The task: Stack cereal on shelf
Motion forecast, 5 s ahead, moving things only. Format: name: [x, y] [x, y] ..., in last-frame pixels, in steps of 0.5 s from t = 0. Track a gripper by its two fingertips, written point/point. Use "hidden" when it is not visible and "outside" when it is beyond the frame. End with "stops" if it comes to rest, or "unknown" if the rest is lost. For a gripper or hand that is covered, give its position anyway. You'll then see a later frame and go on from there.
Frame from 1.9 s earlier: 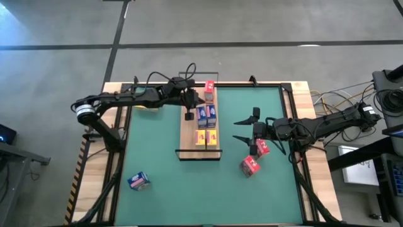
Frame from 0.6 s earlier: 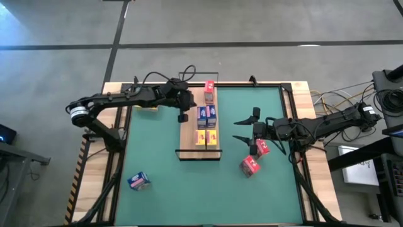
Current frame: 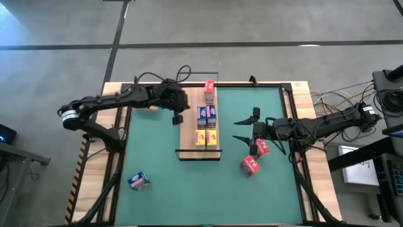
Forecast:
red cereal box: [260, 149] [260, 149] [260, 149] [260, 149] [260, 149] [260, 149] [260, 149] [259, 149] [260, 146] [253, 128] [239, 114]
robot's left gripper: [190, 107]/[190, 107] [181, 112]/[181, 112] [182, 121]/[182, 121] [181, 126]/[181, 126] [179, 126]/[179, 126] [179, 126]/[179, 126] [179, 127]/[179, 127] [179, 127]/[179, 127] [179, 127]/[179, 127] [177, 126]/[177, 126] [173, 123]/[173, 123]
robot's right gripper: [233, 136]/[234, 125] [232, 135]/[234, 125] [231, 135]/[233, 127] [244, 139]/[251, 134] [254, 149]/[264, 144] [257, 149]/[268, 142] [258, 150]/[266, 145] [257, 149]/[264, 145] [257, 149]/[263, 145] [252, 134]/[258, 130] [240, 112]/[245, 108]

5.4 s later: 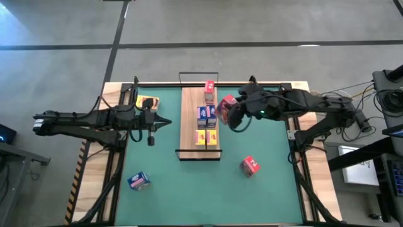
red cereal box: [227, 109] [206, 103] [193, 94] [191, 95] [190, 98] [189, 99] [188, 98] [187, 98] [187, 98] [188, 98] [192, 98]
red cereal box: [209, 91] [209, 91] hidden [209, 91] [209, 91] [209, 91] [209, 91] [209, 91] [209, 91] [211, 92] [219, 92]
robot's left gripper: [171, 121]/[171, 122] [172, 121]/[172, 121] [169, 120]/[169, 120] [169, 120]/[169, 120] [169, 120]/[169, 120] [169, 120]/[169, 120] [172, 119]/[172, 119] [176, 119]/[176, 119] [179, 108]/[179, 108] [180, 97]/[180, 97] [190, 93]/[190, 93]
robot's right gripper: [226, 105]/[231, 101] [207, 99]/[211, 95] [189, 91]/[193, 87] [185, 91]/[189, 88] [185, 94]/[189, 91] [184, 96]/[191, 90] [187, 99]/[193, 90] [198, 115]/[202, 106] [214, 127]/[217, 117] [225, 130]/[227, 120] [226, 131]/[228, 122]

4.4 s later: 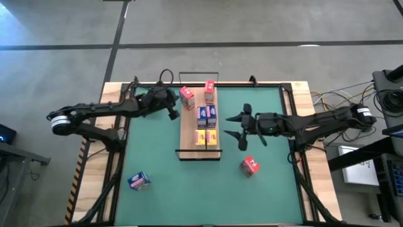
red cereal box: [187, 98] [191, 98] [195, 98] [198, 98] [198, 99] [198, 99] [198, 99] [198, 99] [200, 98] stops
red cereal box: [209, 91] [217, 92] [226, 93] [232, 93] stops
robot's left gripper: [179, 97]/[179, 97] [189, 93]/[189, 93] [188, 96]/[188, 96] [187, 97]/[187, 97] [187, 102]/[187, 102] [186, 100]/[186, 100] [184, 98]/[184, 98] [185, 102]/[185, 102] [188, 100]/[188, 100] [189, 98]/[189, 98] [190, 97]/[190, 97]
robot's right gripper: [224, 130]/[225, 120] [226, 131]/[228, 122] [226, 131]/[228, 122] [226, 117]/[231, 110] [221, 88]/[226, 85] [211, 90]/[216, 87] [211, 92]/[216, 90] [213, 92]/[218, 91] [216, 90]/[221, 89] [219, 94]/[224, 92] [217, 94]/[221, 93]

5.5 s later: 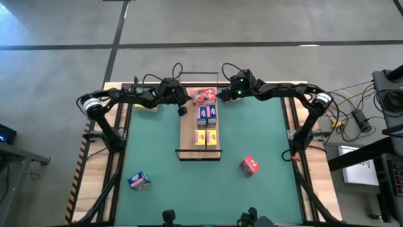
robot's right gripper: [216, 95]/[221, 94] [217, 91]/[222, 91] [217, 90]/[222, 89] [215, 91]/[220, 90] [210, 93]/[215, 93] [209, 92]/[213, 91] [210, 89]/[213, 89] [209, 86]/[212, 85] [204, 83]/[206, 82] [211, 88]/[214, 86] [219, 91]/[225, 89]

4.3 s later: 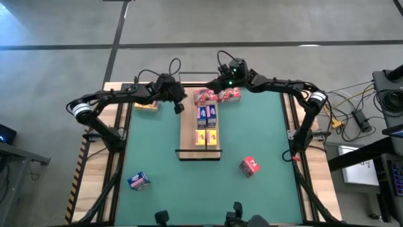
robot's left gripper: [187, 96]/[187, 96] [190, 98]/[190, 98] [194, 98]/[194, 98] [196, 97]/[196, 97] [195, 95]/[195, 95] [195, 87]/[195, 87] [198, 96]/[198, 96] [196, 96]/[196, 96] [198, 95]/[198, 95] [196, 94]/[196, 94] [195, 95]/[195, 95]
robot's right gripper: [204, 85]/[207, 83] [219, 89]/[224, 88] [218, 90]/[224, 89] [218, 91]/[223, 90] [216, 88]/[222, 88] [219, 82]/[223, 81] [222, 87]/[227, 86] [218, 88]/[223, 88] stops

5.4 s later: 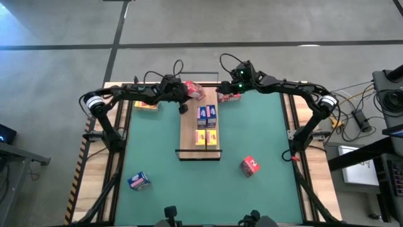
red cereal box: [194, 91] [195, 90] [199, 87] [205, 85] [203, 86] [203, 86] [204, 84] [204, 85] [203, 85] [205, 87] [207, 90]
robot's left gripper: [193, 97]/[193, 97] [193, 97]/[193, 97] [196, 93]/[196, 93] [196, 92]/[196, 92] [196, 91]/[196, 91] [196, 91]/[196, 91] [196, 91]/[196, 91] [196, 91]/[196, 91] [196, 91]/[196, 91] [196, 91]/[196, 91] [198, 88]/[198, 88]
robot's right gripper: [216, 90]/[222, 90] [214, 88]/[220, 87] [206, 80]/[211, 76] [204, 81]/[210, 77] [203, 84]/[210, 78] [202, 86]/[210, 79] [201, 87]/[209, 80] [200, 87]/[208, 80] [201, 87]/[207, 82] [204, 89]/[210, 85] [204, 91]/[210, 88]

